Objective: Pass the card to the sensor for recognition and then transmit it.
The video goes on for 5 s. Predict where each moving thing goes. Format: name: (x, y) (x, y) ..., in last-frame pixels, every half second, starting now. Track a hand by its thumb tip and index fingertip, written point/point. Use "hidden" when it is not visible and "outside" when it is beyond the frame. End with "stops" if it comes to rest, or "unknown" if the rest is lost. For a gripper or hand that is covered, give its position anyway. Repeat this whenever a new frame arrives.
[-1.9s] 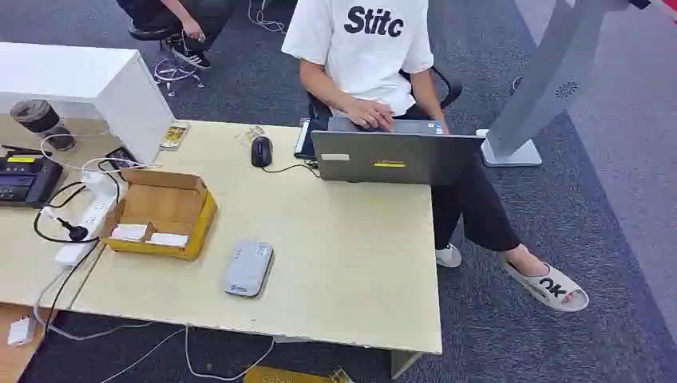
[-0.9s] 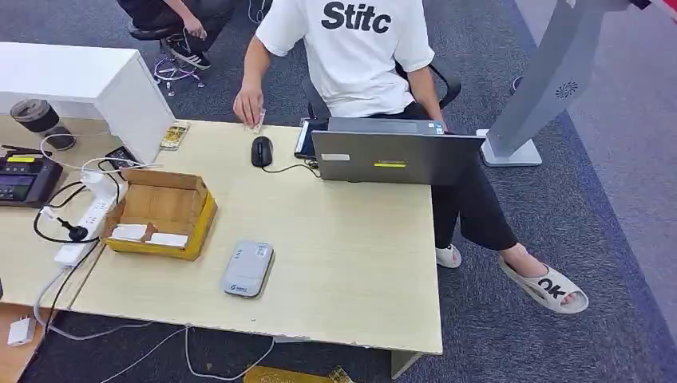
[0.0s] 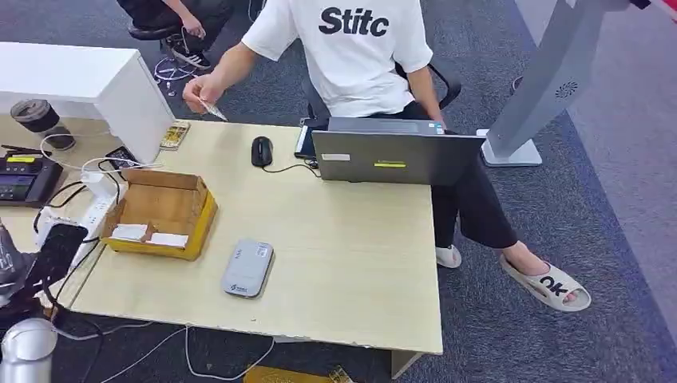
pale printed card: (213, 109) (169, 151) (164, 195) (159, 193) (157, 191) (181, 191) (216, 210) (230, 227) (233, 243) (235, 246) (210, 222)
yellow and white card: (175, 134) (175, 134) (175, 134) (175, 134) (175, 134) (175, 134) (175, 134) (168, 123) (164, 160) (149, 219) (136, 229)
robot hand: (53, 252)/(6, 225) (126, 218)/(85, 145) (149, 220)/(113, 146) (149, 206)/(136, 173) (152, 197)/(150, 187) (173, 196)/(171, 184) (211, 212)/(211, 200) (227, 228)/(224, 216) (231, 246)/(230, 233) (233, 251)/(234, 239) (209, 226)/(208, 213)
human hand on the left: (203, 99)/(202, 111) (173, 142)/(162, 147) (166, 183)/(154, 186) (161, 186)/(151, 187) (151, 178)/(139, 180) (196, 171)/(177, 181) (179, 134)/(170, 145) (170, 114)/(161, 122) (158, 150)/(159, 164) (155, 219)/(148, 232) (141, 198)/(129, 212)
background person's hand: (203, 31)/(200, 38) (202, 31)/(199, 37) (202, 30)/(199, 37) (202, 30)/(200, 38) (202, 31)/(200, 37) (205, 29)/(203, 36) (212, 20)/(212, 29) outside outside outside outside

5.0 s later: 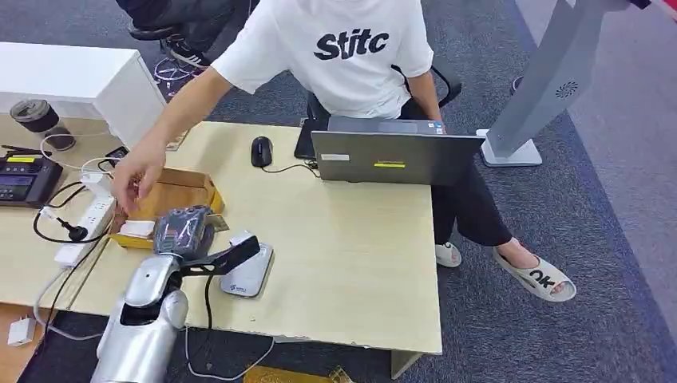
pale printed card: (210, 222) (178, 177) (151, 141) (172, 144) (193, 148) (205, 150) stops
robot hand: (209, 226)/(208, 213) (176, 186)/(173, 169) (133, 157)/(131, 133) (133, 207)/(128, 167) (133, 258)/(125, 201) (127, 288)/(117, 220) (116, 283)/(107, 218) (126, 279)/(116, 216) (140, 272)/(132, 211) (153, 262)/(147, 203) (156, 258)/(148, 198)
human hand on the left: (141, 198)/(129, 212) (172, 172)/(153, 176) (158, 140)/(146, 149) (247, 129)/(238, 141) (337, 119)/(331, 134) (390, 114)/(386, 129) (389, 113)/(386, 129) outside outside outside outside

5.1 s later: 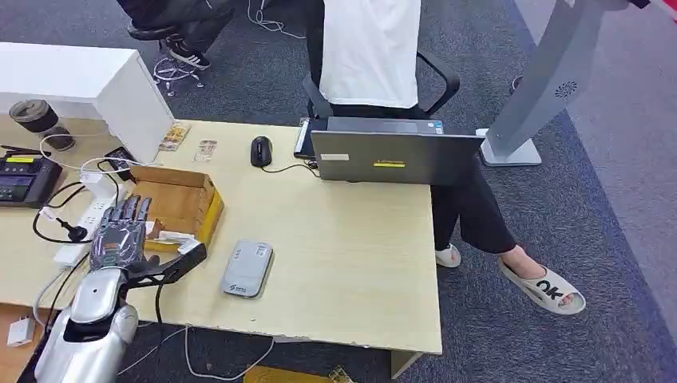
robot hand: (157, 257)/(148, 198) (143, 248)/(133, 201) (144, 248)/(139, 208) (149, 248)/(146, 211) (156, 247)/(155, 212) (164, 246)/(163, 212) (172, 242)/(172, 215) (181, 238)/(181, 217) (179, 236)/(179, 218) (170, 230)/(169, 213) (144, 205)/(145, 189)
human hand on the left: outside outside outside outside outside (218, 187)/(190, 187) (215, 186)/(192, 188) (212, 185)/(194, 189) (214, 171)/(191, 176) (215, 172)/(197, 177) (191, 164)/(171, 167)
human hand on the right: outside outside outside outside outside (523, 13)/(543, 12) (521, 41)/(538, 41) (518, 76)/(533, 78) (514, 98)/(524, 102) (512, 103)/(523, 105) (511, 105)/(521, 107)

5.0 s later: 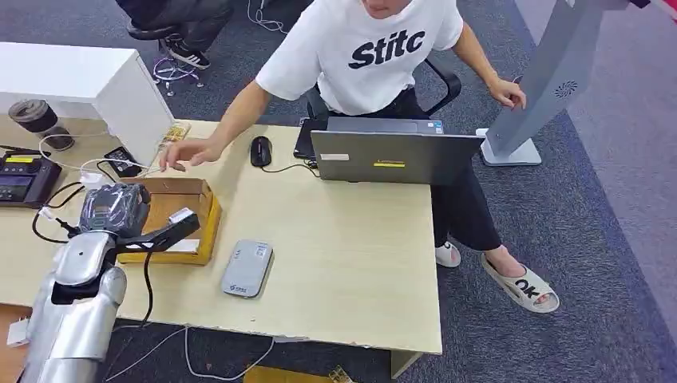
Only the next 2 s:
yellow and white card: hidden hidden hidden (117, 200) (177, 140)
robot hand: (144, 205)/(145, 189) (130, 199)/(130, 183) (115, 190)/(116, 175) (108, 188)/(107, 167) (93, 187)/(68, 119)
human hand on the left: (191, 164)/(171, 167) (66, 164)/(74, 183) (76, 171)/(90, 194) (91, 161)/(106, 199) (165, 152)/(160, 160)

